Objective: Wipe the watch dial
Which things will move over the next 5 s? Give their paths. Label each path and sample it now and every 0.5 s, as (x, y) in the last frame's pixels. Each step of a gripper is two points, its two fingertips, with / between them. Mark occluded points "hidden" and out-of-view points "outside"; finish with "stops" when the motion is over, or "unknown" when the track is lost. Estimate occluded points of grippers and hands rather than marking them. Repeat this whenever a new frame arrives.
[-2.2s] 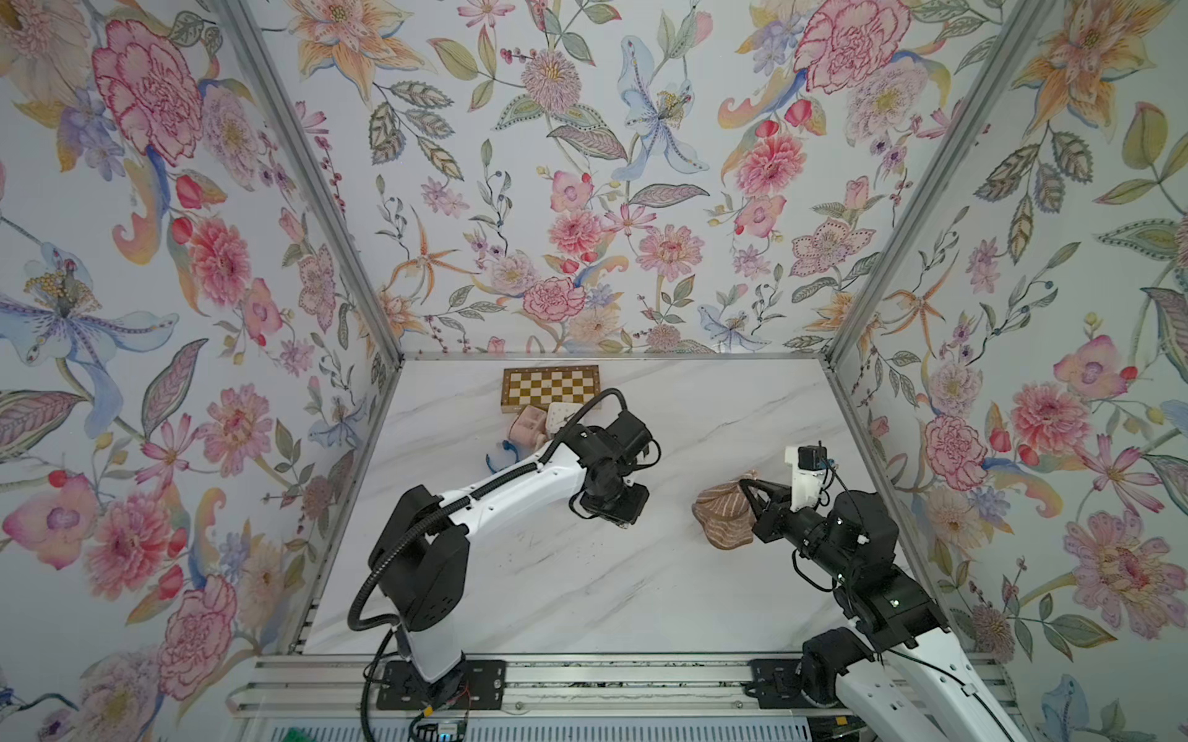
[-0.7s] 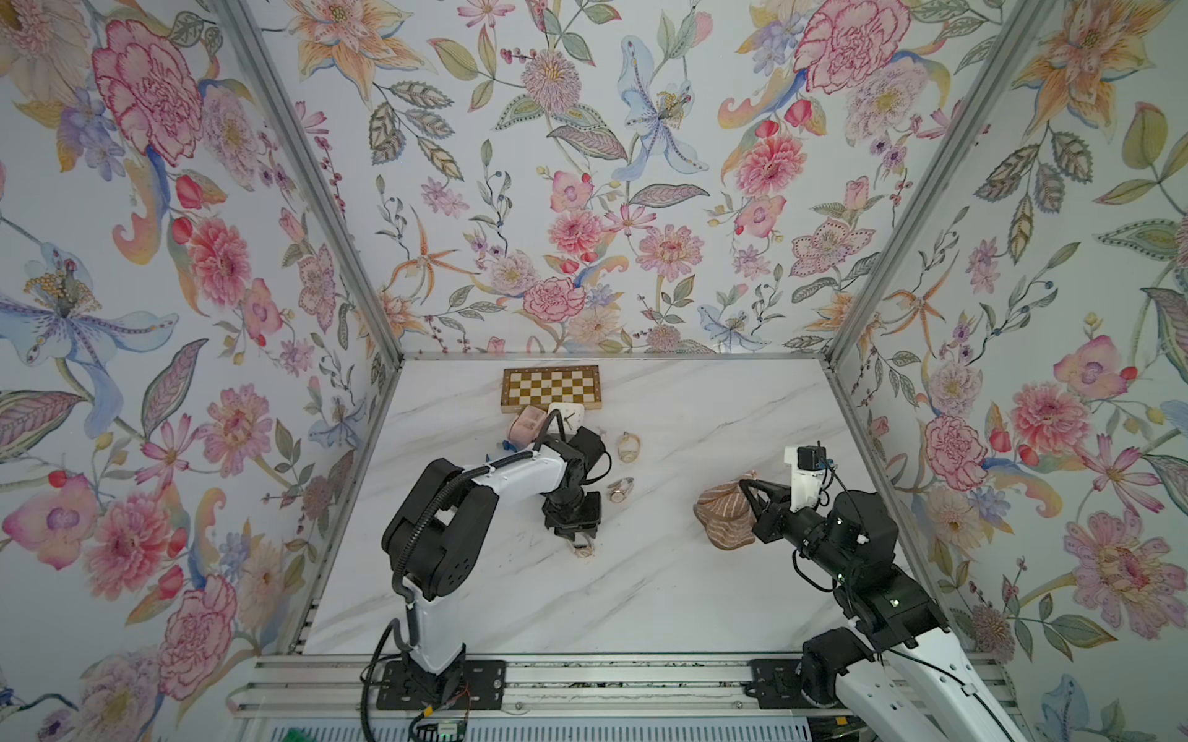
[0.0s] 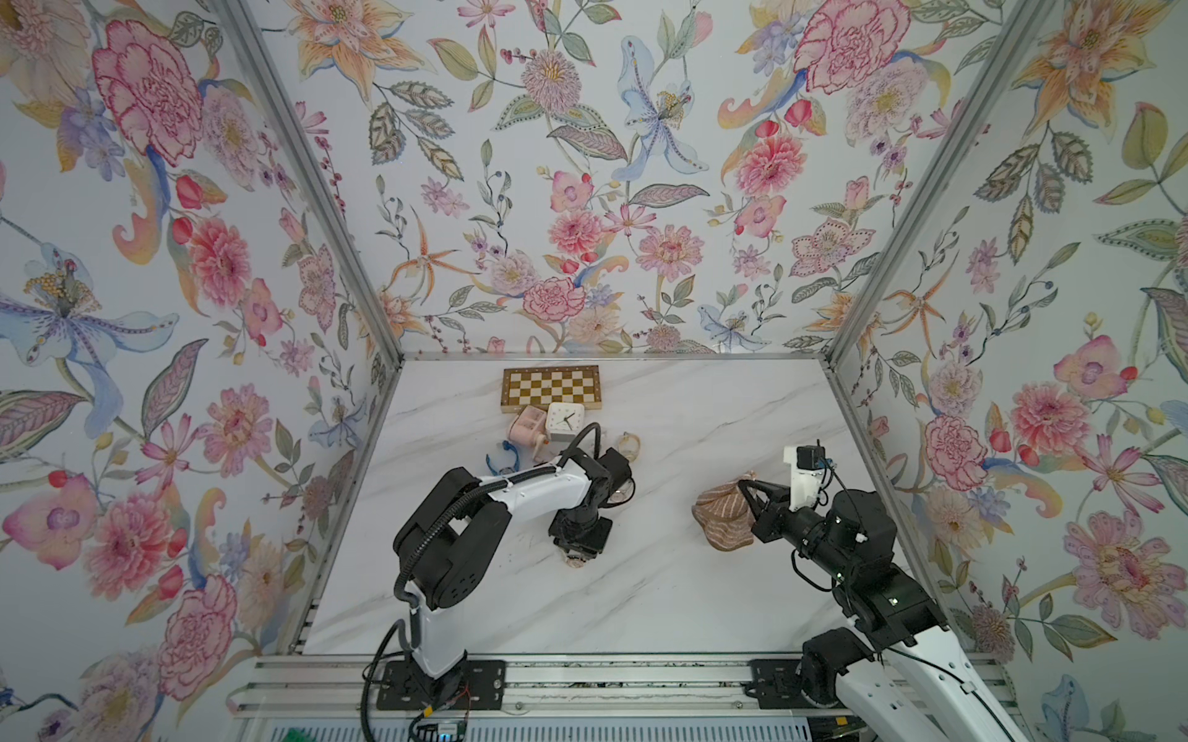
rose-gold wristwatch: (575, 553) (577, 556) (584, 535) (594, 493) (609, 443) (624, 451) (634, 466) stops
brown striped cloth: (726, 514) (726, 514) (726, 514) (721, 507) (693, 499) (656, 510) (645, 516) stops
robot's left gripper: (573, 552)/(590, 558) (578, 561)/(586, 566) (574, 565)/(575, 565) (603, 462)/(603, 462) (609, 430)/(609, 430) (625, 437)/(625, 437) (633, 460)/(633, 460) stops
robot's right gripper: (740, 482)/(740, 482) (741, 482)/(742, 482) (742, 482)/(742, 482) (739, 475)/(739, 475) (713, 458)/(713, 458) (658, 486)/(658, 486) (652, 491)/(652, 491) (648, 484)/(648, 484) stops

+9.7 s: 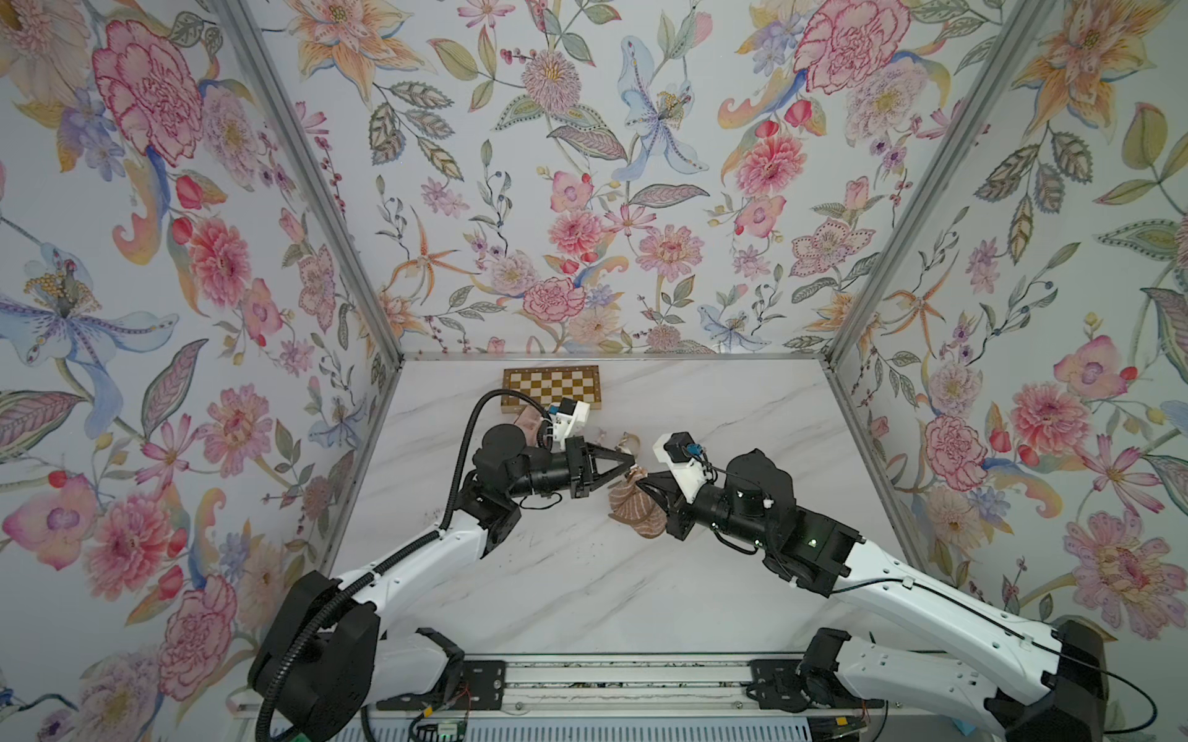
brown striped cloth: (639, 505) (640, 503) (630, 513) (620, 523) (632, 509) (634, 512) stops

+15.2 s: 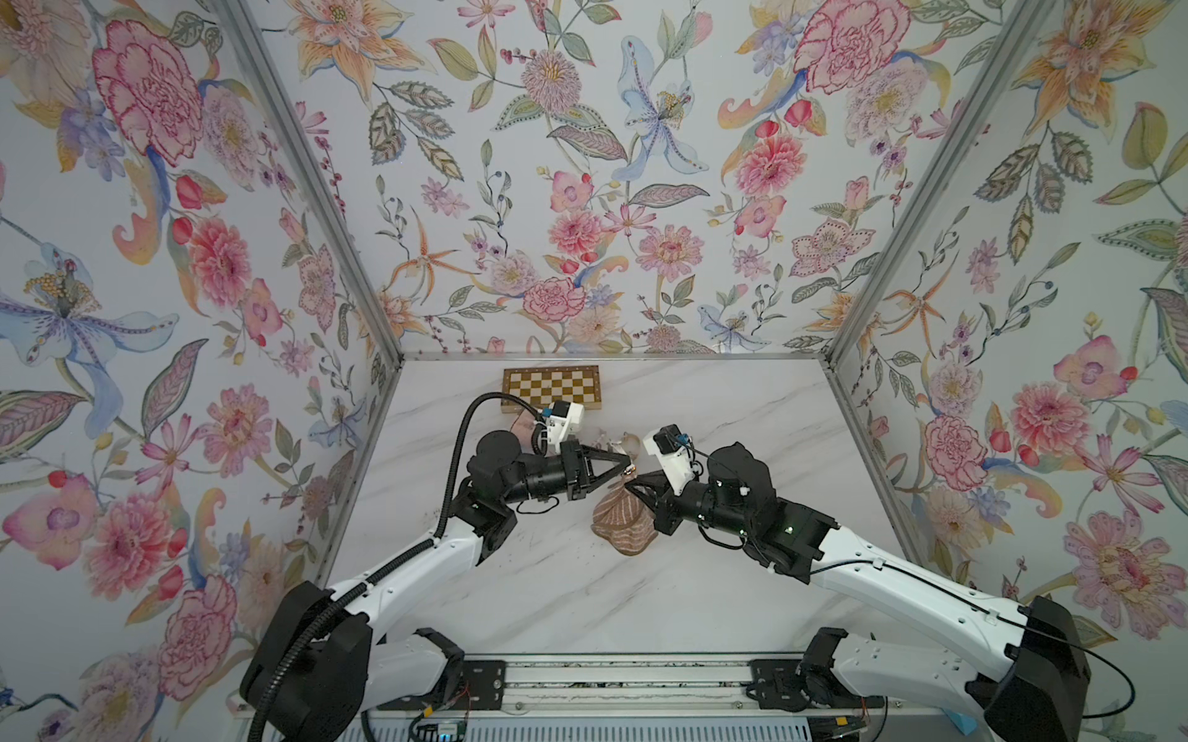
robot's right gripper: (627, 481)/(627, 481) (636, 470)/(636, 470) (638, 475)/(638, 475) (649, 476)/(649, 476) (640, 481)/(640, 481) (637, 489)/(637, 489) (650, 488)/(650, 488) (628, 485)/(628, 484) (646, 488)/(646, 487) (633, 483)/(634, 482) (648, 480)/(649, 480)

